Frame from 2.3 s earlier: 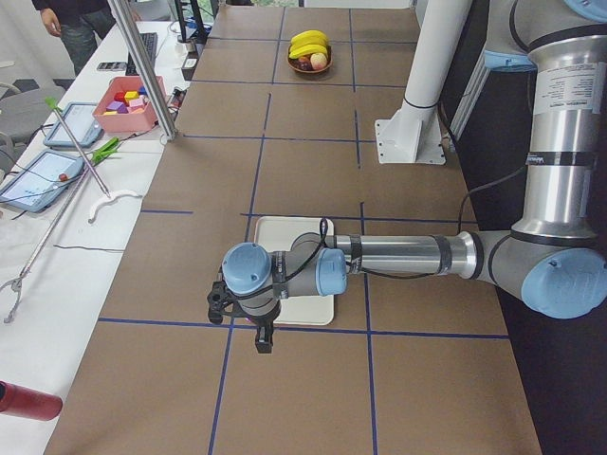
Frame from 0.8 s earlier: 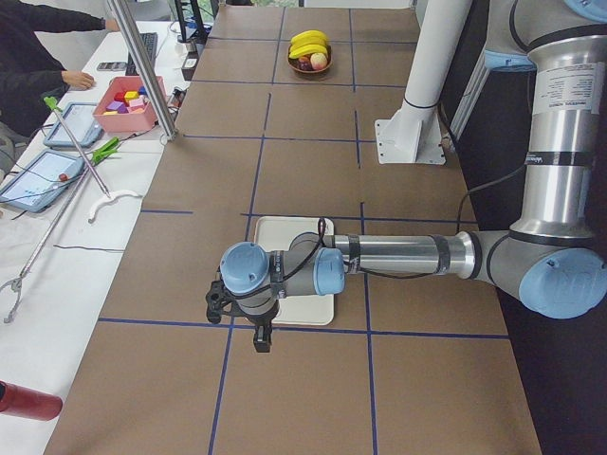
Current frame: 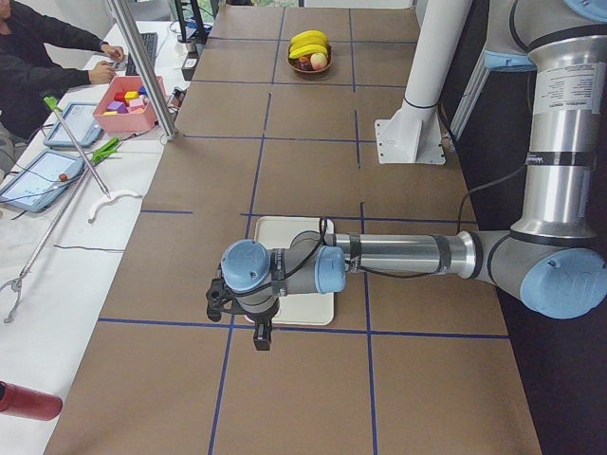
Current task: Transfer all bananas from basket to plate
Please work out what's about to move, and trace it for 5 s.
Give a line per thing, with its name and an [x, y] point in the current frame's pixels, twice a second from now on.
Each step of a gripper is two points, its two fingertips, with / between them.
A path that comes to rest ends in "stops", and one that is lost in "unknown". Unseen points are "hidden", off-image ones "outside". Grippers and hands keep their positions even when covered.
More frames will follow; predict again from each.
yellow banana: [309, 36] [309, 36] [309, 36] [309, 36] [309, 36] [309, 36] [309, 36] [309, 36] [308, 34] [303, 26] [298, 18]
robot's right gripper: outside [299, 3]/outside [300, 18]/[299, 11] [308, 27]/[306, 19] [310, 31]/[309, 25] [313, 33]/[312, 27] [317, 36]/[315, 29] [317, 36]/[315, 31] [316, 35]/[315, 31] [314, 31]/[314, 28] [311, 15]/[310, 12]

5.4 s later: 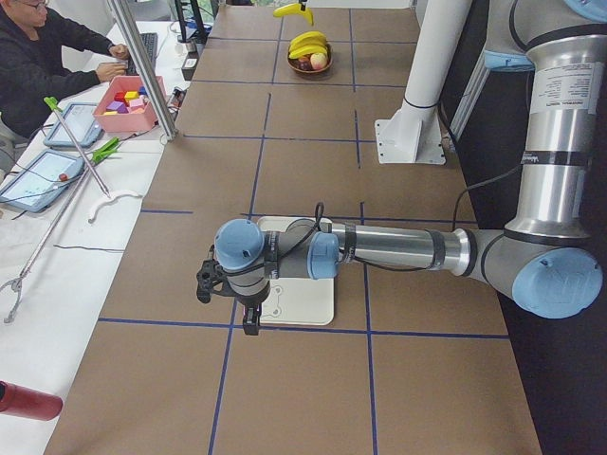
yellow banana: [294, 12] [300, 37] [306, 62] [311, 88] [314, 91] [316, 93] [316, 93] [311, 92] [301, 110] [292, 145] [293, 201]
robot's left gripper: [256, 326]/[260, 290] [243, 279]/[245, 248] [259, 192]/[253, 166] [276, 130]/[263, 108] [292, 108]/[279, 87] [303, 101]/[291, 80] [303, 97]/[296, 83] [293, 93]/[288, 84] [287, 107]/[283, 99] [273, 161]/[269, 152] [282, 253]/[279, 243]
robot's right gripper: [303, 10]/[303, 8] [295, 30]/[296, 30] [305, 65]/[306, 65] [318, 86]/[317, 86] [321, 88]/[320, 88] [323, 87]/[322, 89] [324, 87]/[323, 89] [325, 86]/[324, 88] [325, 76]/[323, 81] [313, 67]/[313, 71] [296, 55]/[296, 53]

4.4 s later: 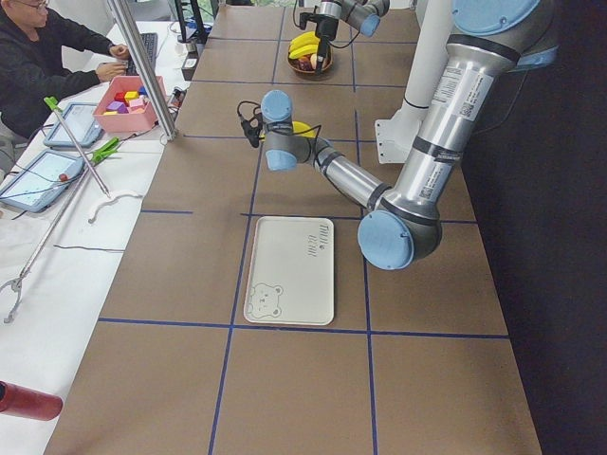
yellow banana: [291, 131] [293, 187] [294, 242] [295, 288] stops
robot's left gripper: [276, 140]/[272, 132] [279, 232]/[276, 222] [284, 285]/[281, 275] [282, 289]/[279, 279] [280, 289]/[278, 278] [280, 295]/[277, 269] [275, 282]/[271, 255] [271, 276]/[267, 249] stops
robot's right gripper: [318, 69]/[317, 73] [299, 58]/[300, 58] [293, 51]/[292, 47] [292, 50]/[292, 46] [292, 51]/[292, 46] [293, 50]/[293, 46] [304, 38]/[302, 32] [312, 32]/[310, 24] [314, 37]/[313, 27] [316, 43]/[315, 33] [318, 45]/[316, 36]

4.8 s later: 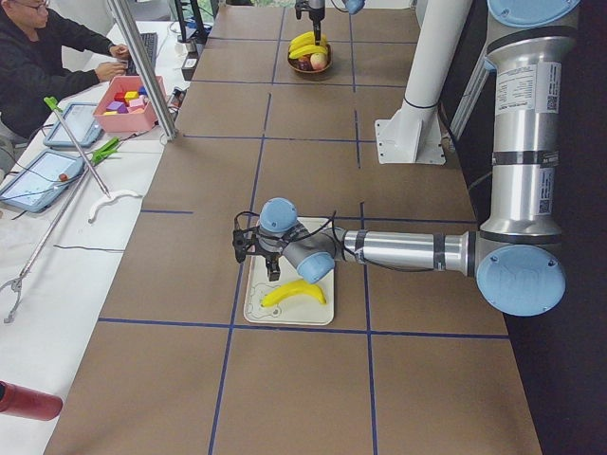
darker yellow banana: [309, 43] [308, 42] [307, 40] [304, 30] [302, 25] [306, 52] [310, 79] [313, 87] [316, 90] [314, 95] [312, 100]
robot's left gripper: [270, 274]/[267, 247] [271, 274]/[267, 247] [270, 274]/[267, 247] [270, 274]/[266, 247] [265, 260]/[261, 233] [263, 188]/[254, 164] [287, 120]/[275, 98] [302, 101]/[290, 80] [305, 99]/[295, 79] [301, 96]/[297, 89] [297, 105]/[294, 97]
robot's right gripper: [317, 44]/[316, 35] [317, 44]/[316, 36] [316, 41]/[315, 36] [310, 22]/[310, 18] [308, 22]/[308, 20] [308, 57]/[308, 57] [319, 81]/[319, 83] [323, 85]/[322, 86] [324, 85]/[324, 87] [324, 84]/[324, 86] [324, 77]/[323, 82]

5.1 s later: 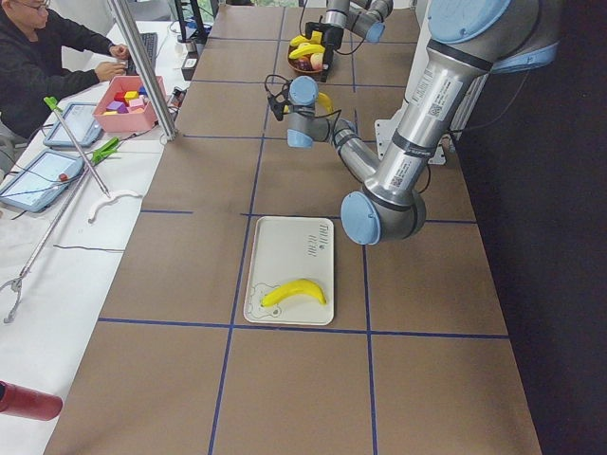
darker yellow banana: [311, 100] [310, 179] [308, 256] [300, 257] [292, 258] [287, 261] [287, 265] stops
yellow banana: [309, 39] [309, 39] [309, 39] [309, 39] [309, 39] [309, 39] [309, 39] [309, 39] [309, 39] [309, 39] [302, 29]
robot's left gripper: [294, 109]/[291, 101] [283, 179]/[280, 171] [296, 258]/[295, 249] [297, 272]/[295, 263] [275, 262]/[275, 253] [271, 265]/[271, 244] [267, 245]/[265, 219] [261, 217]/[255, 192] stops
robot's right gripper: [322, 76]/[322, 81] [299, 60]/[301, 61] [290, 50]/[290, 45] [291, 40]/[289, 34] [293, 38]/[291, 32] [295, 38]/[292, 31] [301, 28]/[297, 19] [309, 27]/[306, 18] [314, 38]/[310, 28] [314, 39]/[312, 33] [312, 27]/[310, 23]

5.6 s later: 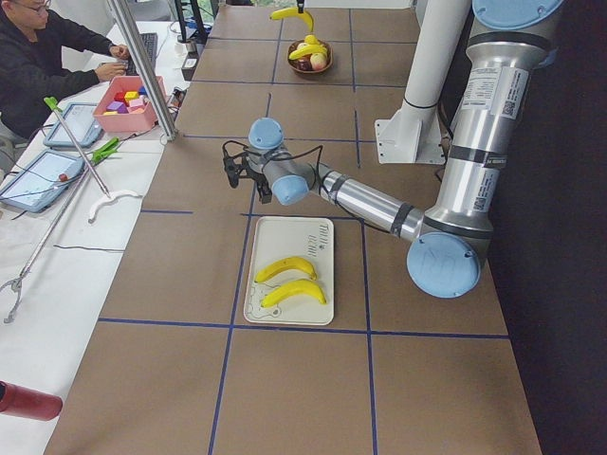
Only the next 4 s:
yellow banana: [293, 15] [301, 39] [309, 64] [316, 83] [317, 83] [317, 83] [311, 98] [300, 121] [295, 192]
robot's left gripper: [262, 197]/[255, 173] [271, 135]/[259, 113] [290, 101]/[278, 78] [303, 92]/[294, 69] [307, 91]/[300, 71] [306, 85]/[304, 77] [299, 93]/[297, 85] [286, 149]/[284, 142] [283, 204]/[280, 197]
robot's right gripper: [300, 13]/[299, 12] [295, 47]/[295, 46] [315, 74]/[314, 75] [325, 80]/[323, 81] [325, 80]/[323, 81] [325, 79]/[323, 80] [323, 69]/[319, 72] [306, 49]/[307, 49] [301, 44]/[301, 40]

